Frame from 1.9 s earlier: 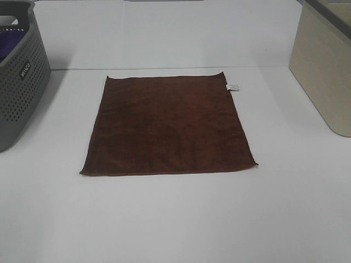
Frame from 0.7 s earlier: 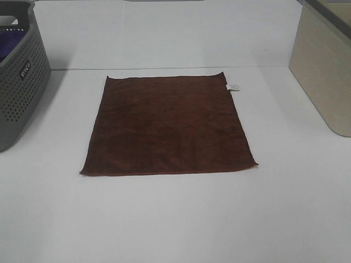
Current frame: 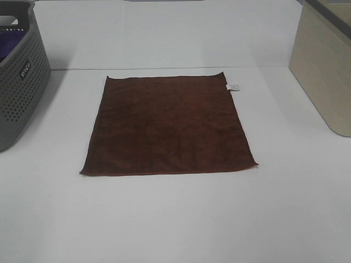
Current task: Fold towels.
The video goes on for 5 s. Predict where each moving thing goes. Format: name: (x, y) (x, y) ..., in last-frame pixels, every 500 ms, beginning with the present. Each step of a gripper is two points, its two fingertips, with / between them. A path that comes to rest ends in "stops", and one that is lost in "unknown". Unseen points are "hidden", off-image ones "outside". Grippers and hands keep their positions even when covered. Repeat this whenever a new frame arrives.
left gripper: outside outside outside outside outside outside outside (65, 131)/(32, 148) (94, 135)/(68, 155) (109, 137)/(83, 158) (121, 148)/(108, 158)
right gripper: outside outside outside outside outside outside (318, 98)/(341, 106) (274, 125)/(304, 133) (254, 125)/(275, 139) (248, 147)/(268, 160) (239, 152)/(250, 159)

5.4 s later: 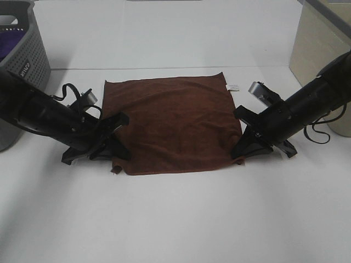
brown towel: (172, 125) (173, 151) (174, 172) (171, 148) (169, 133) (169, 131) (172, 131) (175, 131) (182, 132) (189, 134) (192, 135)
left gripper: (130, 157)/(127, 159) (117, 187)/(114, 190) (107, 208)/(104, 212) (114, 151)/(111, 154) (119, 116)/(116, 119) (123, 114)/(119, 117) (123, 111)/(110, 114) (121, 107)/(97, 110) (117, 111)/(85, 116) (129, 107)/(100, 116) (139, 109)/(112, 121)
right gripper: (232, 156)/(235, 158) (244, 193)/(247, 196) (252, 221)/(256, 224) (243, 151)/(247, 154) (235, 111)/(238, 113) (228, 113)/(231, 115) (224, 111)/(237, 117) (222, 107)/(245, 118) (226, 107)/(257, 121) (233, 113)/(265, 125) (235, 115)/(268, 127)

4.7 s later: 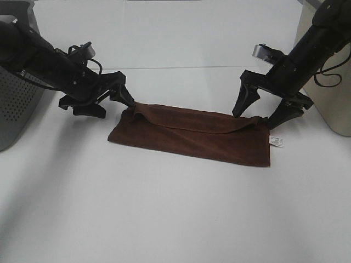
brown towel: (192, 135) (192, 135) (195, 135) (166, 131) (154, 128) (166, 127) (182, 129) (186, 130) stops
left gripper: (133, 105)/(105, 116) (141, 111)/(116, 124) (138, 120)/(132, 124) (110, 119)/(106, 121) (97, 104)/(94, 106) (137, 96)/(133, 98) (188, 106)/(183, 108) (219, 107)/(191, 119) (196, 86)/(160, 99) (154, 81)/(118, 89) (137, 87)/(100, 91)
right gripper: (235, 115)/(268, 127) (235, 115)/(268, 127) (235, 115)/(268, 127) (235, 115)/(269, 127) (235, 115)/(269, 127) (235, 115)/(269, 127) (235, 115)/(269, 127) (235, 115)/(269, 127) (220, 98)/(251, 115) (180, 90)/(209, 108) (165, 96)/(195, 109)

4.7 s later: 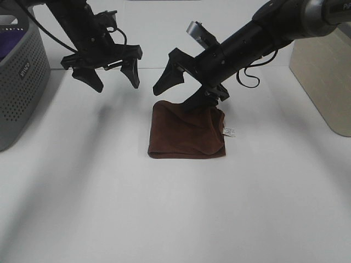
left gripper: (137, 87)/(100, 91) (137, 87)/(100, 91) (137, 88)/(100, 91) (128, 79)/(90, 80) outside outside outside outside outside outside outside
right gripper: (155, 93)/(185, 108) (174, 99)/(203, 110) (193, 104)/(222, 112) (217, 95)/(251, 96) (243, 73)/(283, 74) (272, 57)/(317, 61) (338, 192)/(350, 197) outside outside outside outside

